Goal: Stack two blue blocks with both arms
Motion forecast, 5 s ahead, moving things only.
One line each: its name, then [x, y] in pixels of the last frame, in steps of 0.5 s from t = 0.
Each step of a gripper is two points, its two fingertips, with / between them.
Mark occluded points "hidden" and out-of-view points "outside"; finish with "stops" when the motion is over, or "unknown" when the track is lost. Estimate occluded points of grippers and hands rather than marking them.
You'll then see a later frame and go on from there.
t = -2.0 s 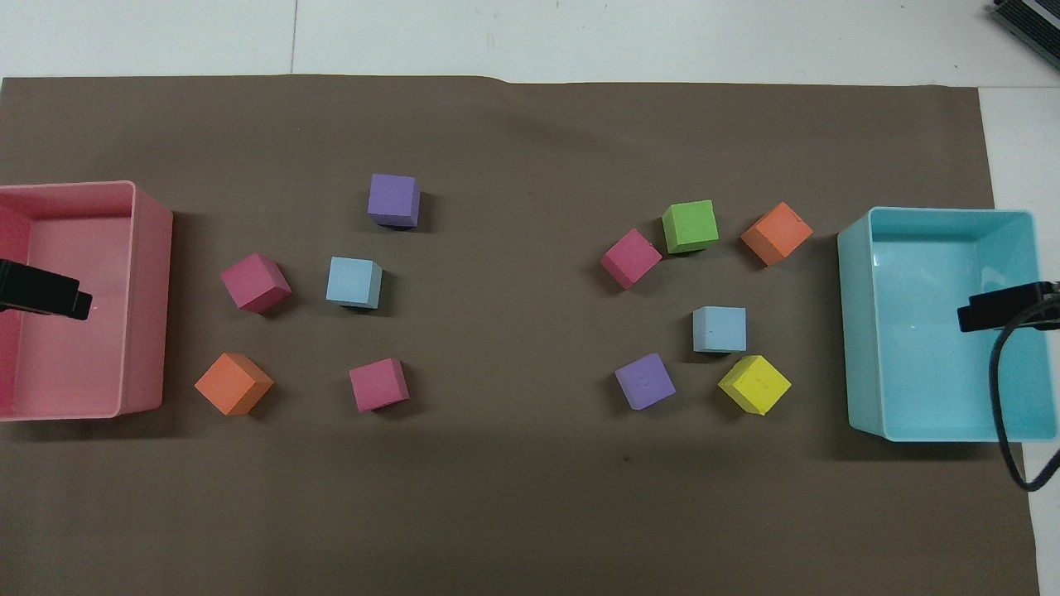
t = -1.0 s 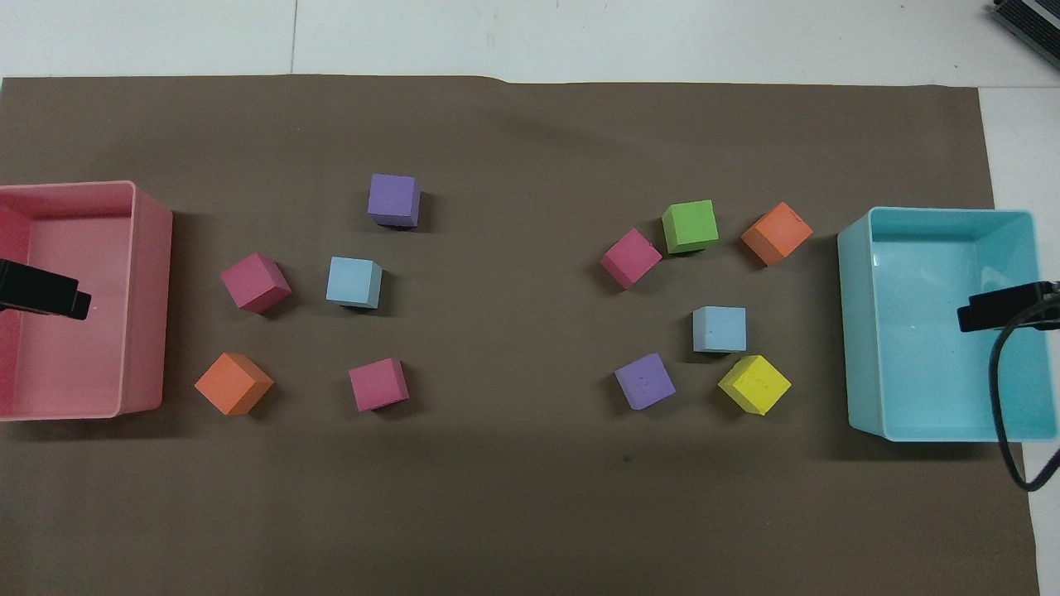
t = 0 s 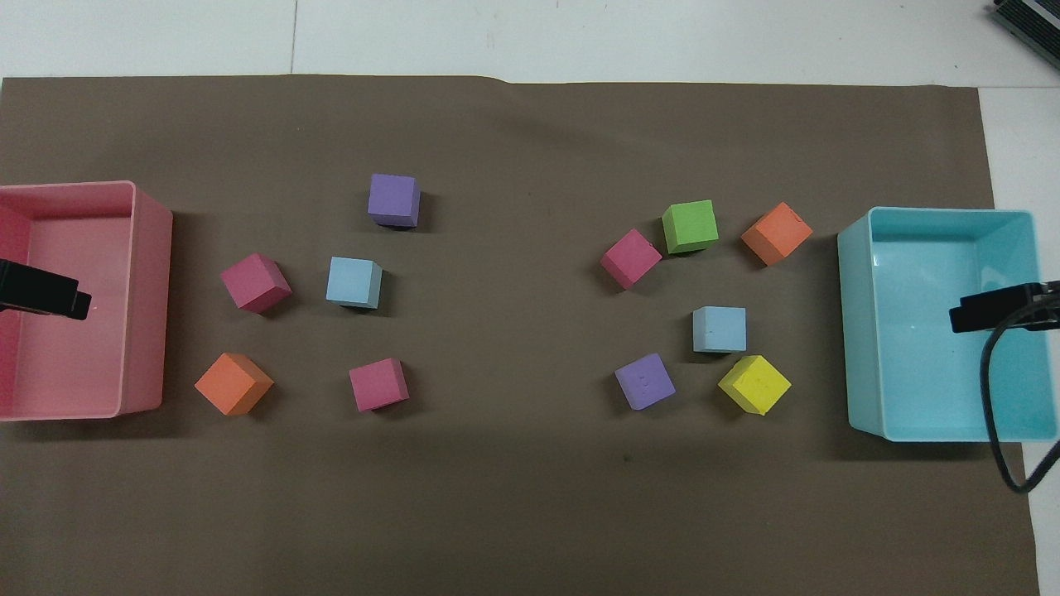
light blue block: [719, 329] [719, 329] [719, 329] [719, 329] [719, 329] [719, 329] [719, 329] [721, 329] [725, 313] [711, 299] hidden
robot's right gripper: [1058, 313]/[960, 320] [979, 296]/[889, 308] [865, 290]/[789, 297] [786, 305]/[721, 305] [757, 318]/[698, 317] [751, 329]/[694, 328] [750, 334]/[694, 333] [737, 334]/[703, 334] [743, 319]/[707, 318] [727, 302]/[687, 306] [623, 302]/[583, 304]

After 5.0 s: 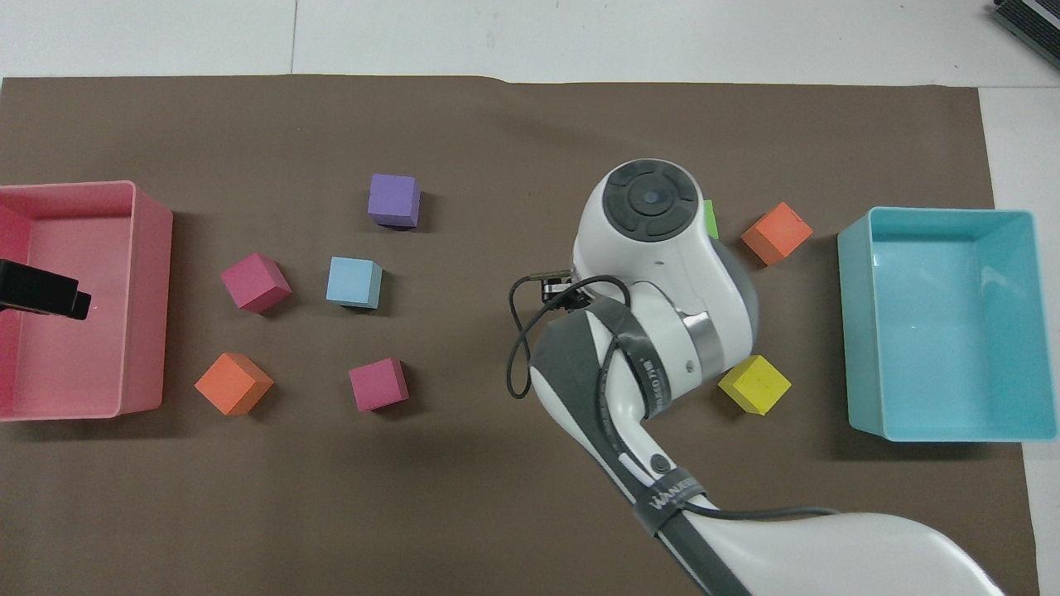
robot's left gripper: [73, 304]/outside [73, 304]/outside [70, 308]/outside [79, 308]/outside [84, 301]/outside [185, 264]/[93, 251] [269, 261]/[191, 248] [341, 267]/[276, 254] [363, 273]/[303, 266] [378, 270]/[318, 264] [381, 276]/[324, 270]
robot's right gripper: [615, 303]/[575, 305] [555, 303]/[517, 303] [527, 304]/[491, 305] [524, 320]/[488, 321] [527, 325]/[491, 327] [536, 319]/[477, 321] [565, 296]/[500, 297] [631, 281]/[569, 283] [604, 289]/[587, 287] [597, 292]/[597, 292] [587, 302]/[586, 302]

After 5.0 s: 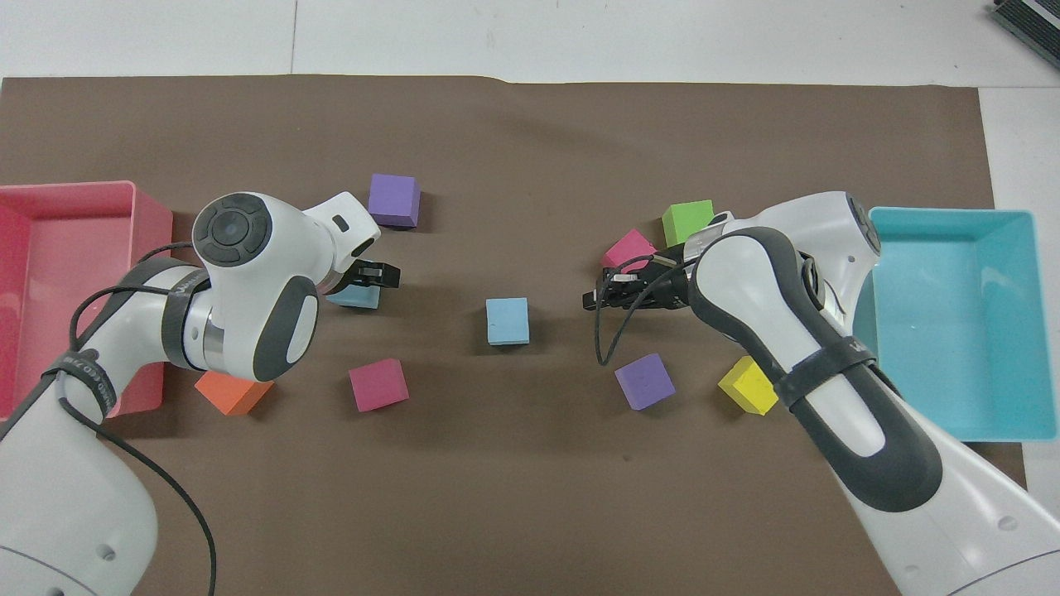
light blue block: [354, 283] [354, 283] [353, 282] [363, 278] [406, 278] [459, 281] [490, 290] hidden [503, 315] stops
robot's left gripper: [382, 276]/[325, 271] [380, 278]/[324, 273] [372, 277]/[336, 274] [370, 271]/[334, 268] [420, 269]/[379, 269] [487, 272]/[446, 275] [508, 286]/[468, 289] [524, 300]/[485, 302] stops
robot's right gripper: [586, 303]/[586, 302] [579, 309]/[578, 309] [575, 317]/[575, 317] [573, 320]/[573, 320] [560, 322]/[560, 322] stops

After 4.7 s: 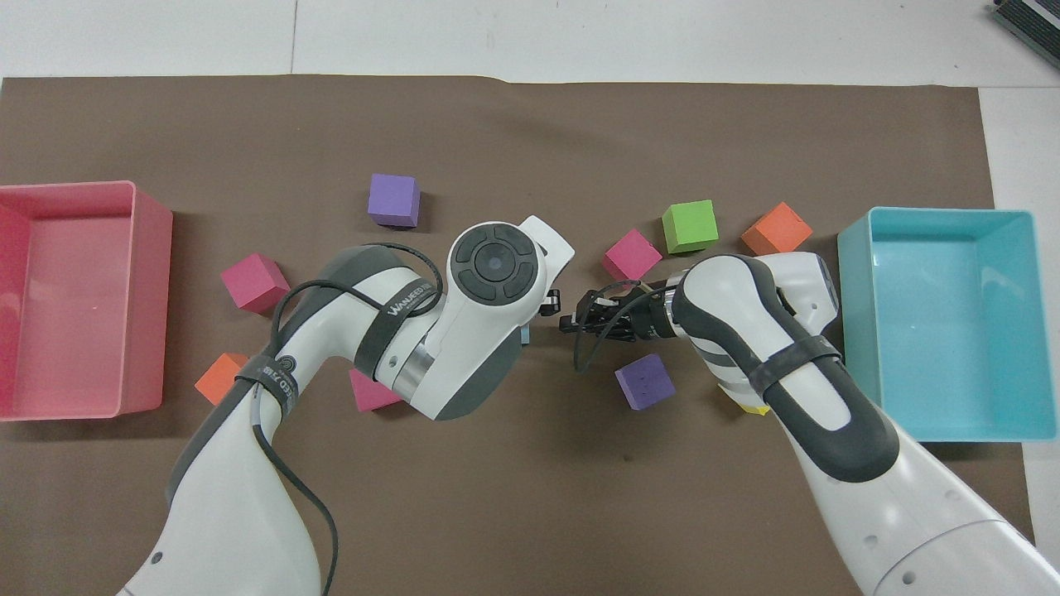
robot's left gripper: [522, 307]/[483, 310] [522, 308]/[483, 310] [522, 308]/[484, 310] [523, 309]/[484, 309] [522, 309]/[484, 310] [533, 309]/[471, 310] [533, 307]/[471, 308] [528, 294]/[463, 297] [422, 265]/[347, 264] [256, 267]/[172, 252] [138, 270]/[43, 257]
robot's right gripper: [562, 325]/[562, 325] [562, 325]/[562, 325] [562, 325]/[562, 325] [562, 325]/[562, 325] [562, 325]/[562, 325] [562, 325]/[562, 325] [562, 325]/[561, 325] [561, 325]/[561, 325] [566, 325]/[566, 325] [603, 314]/[587, 310] [673, 295]/[622, 290]

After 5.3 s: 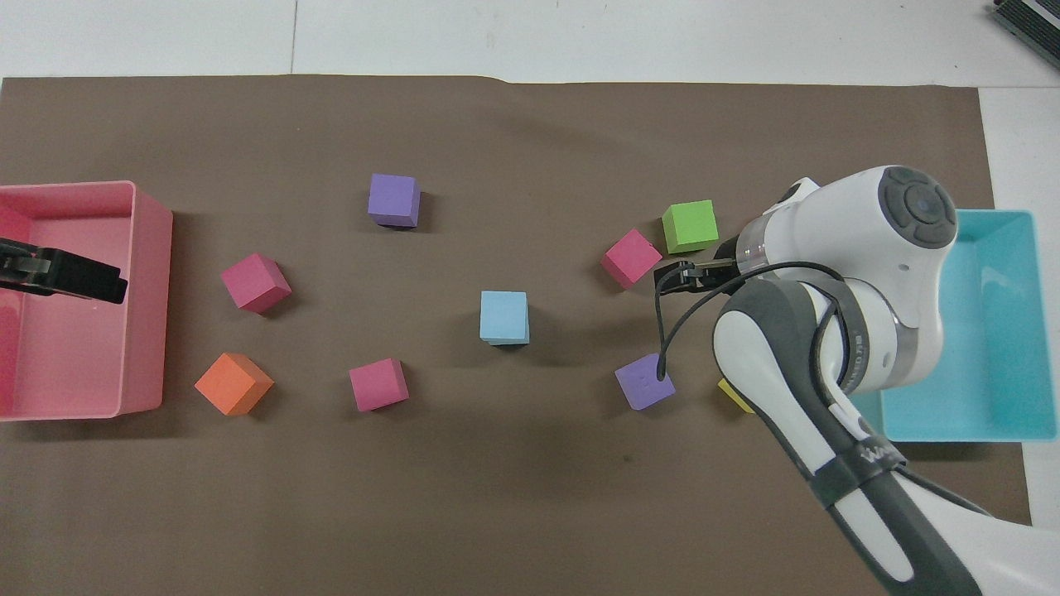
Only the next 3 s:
robot's right gripper: [724, 284]/[664, 286] [832, 260]/[762, 262] [975, 277]/[887, 274] outside/[971, 305] outside/[962, 324] [1058, 320]/[959, 325] [1054, 324]/[954, 329]

